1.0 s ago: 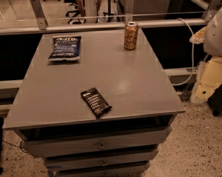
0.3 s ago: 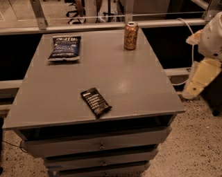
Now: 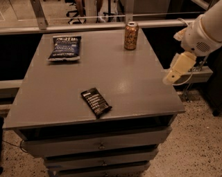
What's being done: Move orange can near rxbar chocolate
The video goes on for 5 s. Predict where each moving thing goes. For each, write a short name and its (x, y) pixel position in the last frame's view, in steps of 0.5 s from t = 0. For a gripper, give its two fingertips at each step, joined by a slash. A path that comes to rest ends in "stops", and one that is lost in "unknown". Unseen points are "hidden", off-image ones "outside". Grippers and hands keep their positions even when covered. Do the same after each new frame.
robot gripper: (167, 82)/(174, 36) (149, 65)/(163, 32) (142, 59)/(158, 30) (139, 59)/(157, 31) (131, 56)/(152, 32) (127, 50)/(148, 28) (125, 47)/(146, 26) (123, 44)/(142, 26) (121, 40)/(135, 28) (123, 37)/(128, 31) (123, 37)/(127, 30)

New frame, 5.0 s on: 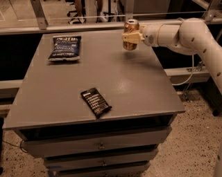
orange soda can: (131, 35) (126, 38) (124, 40) (122, 49) (120, 60) (118, 73) (118, 80) stops
robot gripper: (123, 37)/(127, 30) (118, 40)/(122, 33) (116, 42)/(120, 35) (113, 52)/(118, 43) (111, 64)/(116, 54) (110, 77)/(114, 66) (110, 84)/(114, 72) (109, 85)/(114, 73) (109, 86)/(114, 73) (115, 98)/(115, 68) (124, 98)/(122, 63)

